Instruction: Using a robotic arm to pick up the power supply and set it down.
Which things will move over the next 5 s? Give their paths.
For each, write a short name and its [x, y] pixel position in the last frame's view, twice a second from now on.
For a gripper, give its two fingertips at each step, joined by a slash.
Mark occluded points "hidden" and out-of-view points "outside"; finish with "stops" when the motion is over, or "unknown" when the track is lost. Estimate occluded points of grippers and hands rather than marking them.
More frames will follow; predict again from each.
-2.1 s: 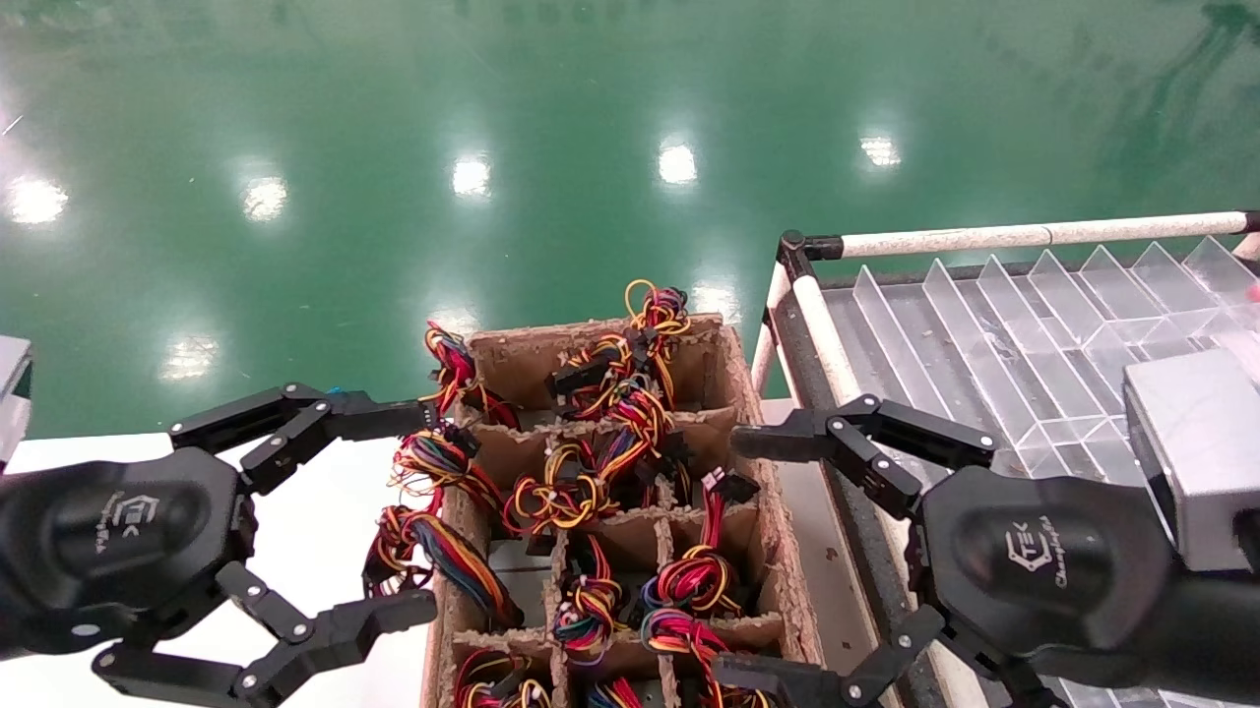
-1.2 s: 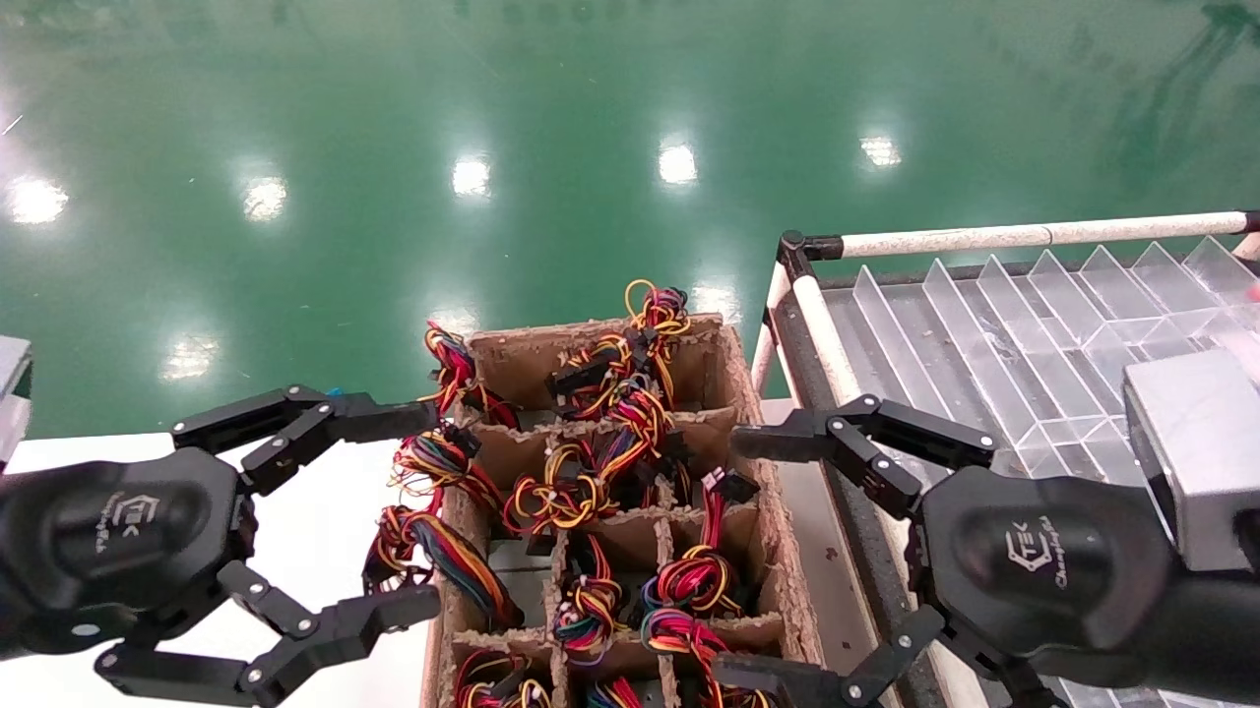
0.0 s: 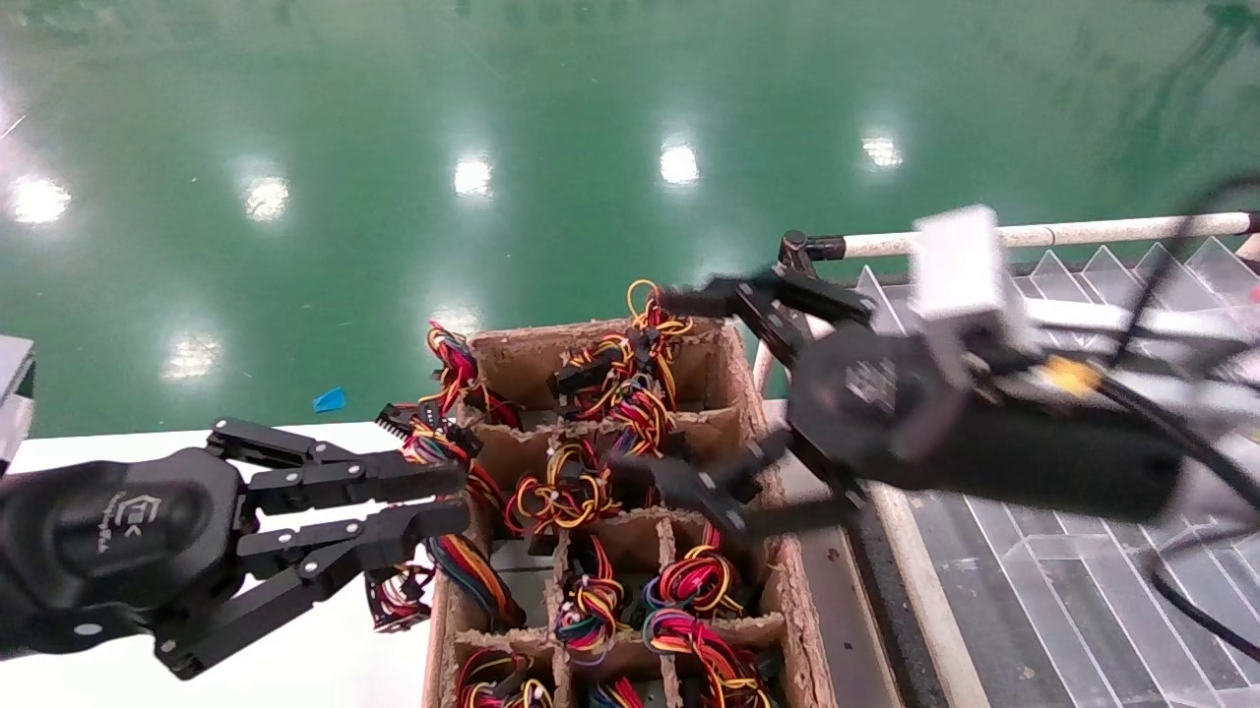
gray power supply with colored cables: [508, 423] [508, 423] [508, 423] [508, 423] [508, 423] [508, 423] [508, 420] [513, 380] [543, 259] [633, 185] [780, 198]
robot's right gripper: [603, 464]/[636, 346] [489, 383]/[529, 291] [426, 378]/[472, 296] [424, 379]/[471, 309] [417, 382]/[454, 332] [430, 379]/[445, 358] [429, 378]/[434, 368] [439, 258]/[442, 247] [482, 21]/[483, 5] outside outside

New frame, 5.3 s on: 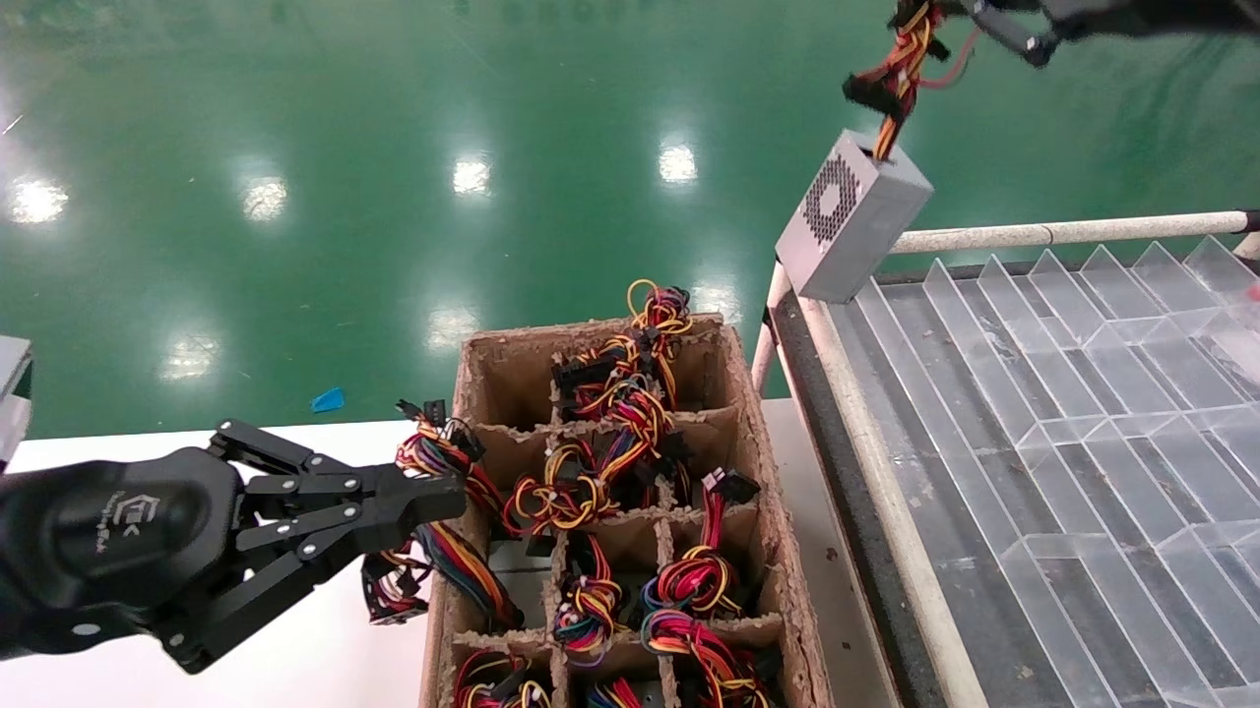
gray power supply with colored cables: [858, 205] [890, 232] [891, 241] [873, 234] [858, 250] [856, 250] [856, 253] [856, 256] stops
robot's right gripper: outside [926, 50]/[932, 39] [919, 69]/[924, 59] [879, 69]/[884, 59] [849, 92]/[853, 84] [845, 86]/[851, 76] [818, 104]/[833, 78] [803, 135]/[826, 73] [804, 147]/[836, 63] [754, 177]/[789, 90] [695, 253]/[735, 170]

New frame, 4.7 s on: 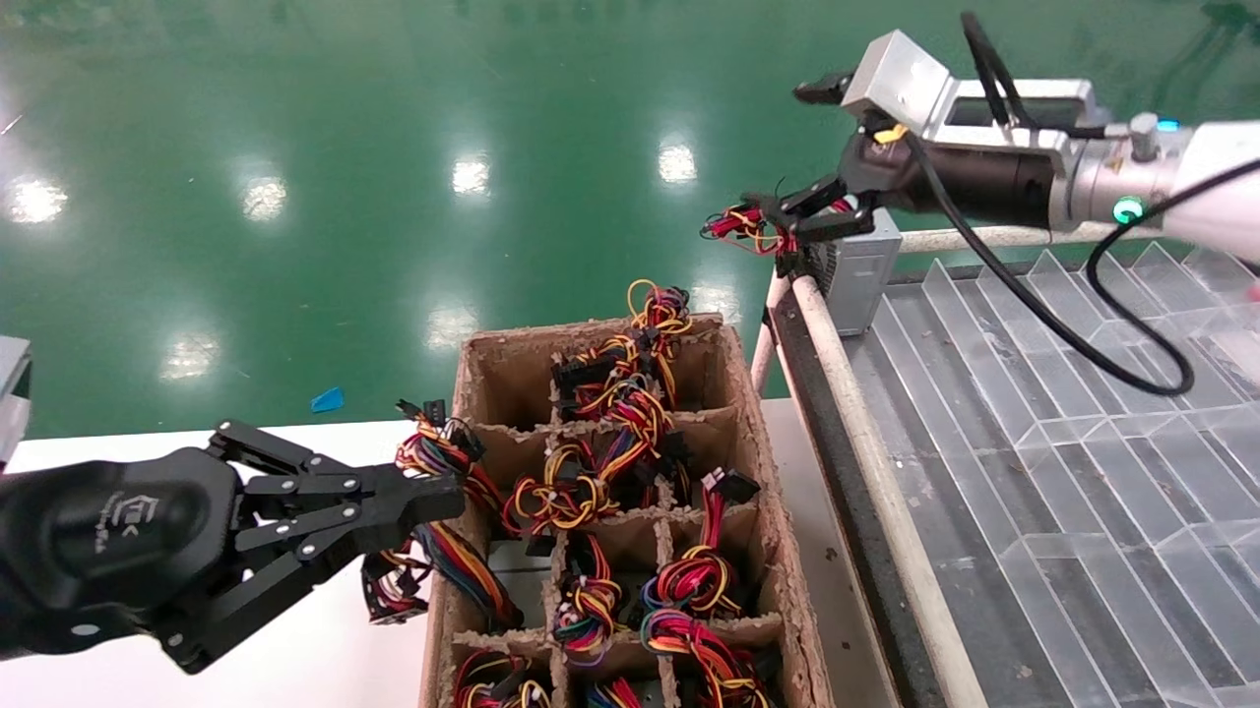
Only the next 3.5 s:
robot's left gripper: [328, 571]/[328, 561] [328, 579]/[327, 554] [321, 615]/[318, 526] [300, 663]/[296, 499] [286, 683]/[285, 490] stops
robot's right gripper: [724, 208]/[761, 125] [685, 284]/[725, 199] [681, 394]/[716, 292] [702, 610]/[718, 452] [714, 704]/[719, 515] [710, 677]/[719, 498] stops

